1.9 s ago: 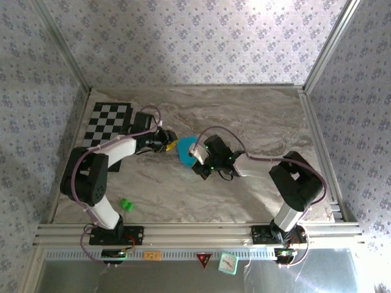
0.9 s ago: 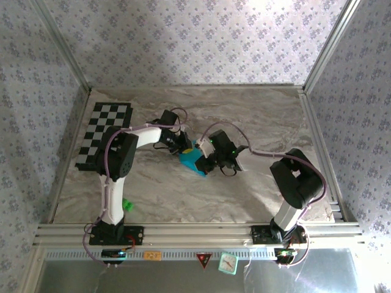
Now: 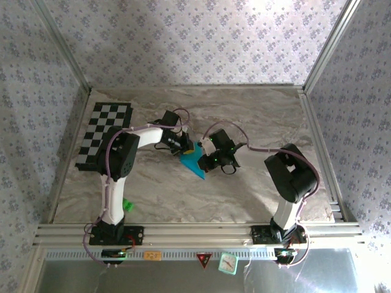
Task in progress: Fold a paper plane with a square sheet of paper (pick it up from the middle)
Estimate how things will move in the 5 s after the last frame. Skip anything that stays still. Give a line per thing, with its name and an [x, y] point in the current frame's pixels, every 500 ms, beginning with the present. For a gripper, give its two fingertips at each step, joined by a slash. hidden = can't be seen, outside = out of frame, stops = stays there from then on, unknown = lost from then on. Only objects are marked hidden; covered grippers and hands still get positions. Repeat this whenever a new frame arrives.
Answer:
robot's left gripper: [193, 151]/[193, 151] [193, 151]/[193, 151] [193, 151]/[193, 151] [192, 149]/[193, 149] [189, 150]/[189, 149] [189, 151]/[190, 151] [187, 148]/[188, 147] [188, 156]/[190, 155] [191, 158]/[192, 157] [191, 162]/[192, 161] [190, 163]/[191, 163]

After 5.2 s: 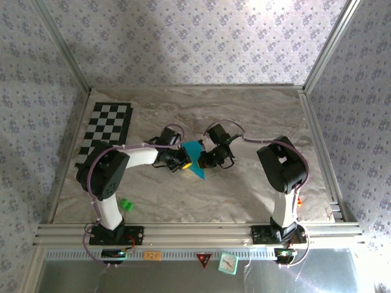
robot's right gripper: [200, 166]/[200, 166] [200, 166]/[200, 166] [200, 166]/[201, 166] [200, 157]/[205, 156] [196, 167]/[197, 167] [195, 168]/[196, 168] [196, 170]/[197, 170] [199, 173]/[199, 173] [205, 178]/[206, 178] [204, 177]/[205, 177] [199, 170]/[199, 170]

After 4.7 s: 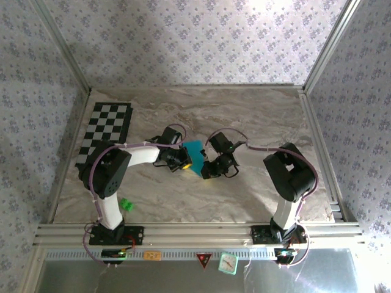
robot's left gripper: [190, 165]/[190, 164] [190, 164]/[190, 164] [191, 162]/[192, 161] [184, 160]/[185, 160] [179, 152]/[180, 151] [180, 161]/[184, 158] [181, 161]/[185, 157] [185, 159]/[189, 155] [188, 160]/[192, 156] stops
robot's right gripper: [203, 177]/[204, 177] [197, 168]/[198, 168] [198, 169]/[199, 169] [199, 168]/[199, 168] [198, 166]/[199, 166] [198, 158]/[200, 158] [200, 162]/[203, 162] stops

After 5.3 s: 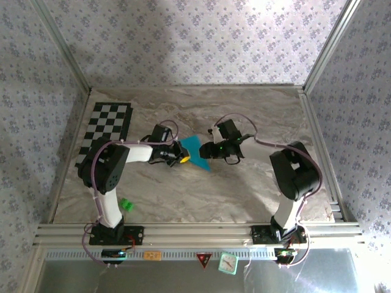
blue paper sheet: [193, 152] [189, 144] [189, 144] [189, 144] [189, 144] [189, 145] [190, 148] [190, 151] stops
robot's left gripper: [189, 157]/[189, 157] [189, 148]/[189, 148] [189, 148]/[189, 147] [189, 148]/[190, 148] [190, 149]/[190, 148] [182, 148]/[186, 143] [174, 153]/[179, 146] [181, 155]/[186, 149] [186, 152]/[192, 146] [187, 154]/[194, 148] [186, 154]/[194, 149]
robot's right gripper: [201, 154]/[209, 154] [199, 154]/[206, 149] [197, 160]/[202, 156] [198, 158]/[203, 154] [198, 157]/[202, 154] stops

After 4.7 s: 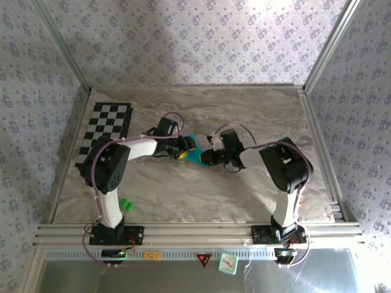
robot's left gripper: [187, 153]/[195, 147] [185, 155]/[194, 149] [184, 155]/[193, 150] [184, 155]/[193, 150] [182, 155]/[193, 149] [185, 149]/[192, 144] [194, 148]/[195, 146] [194, 150]/[195, 149] stops

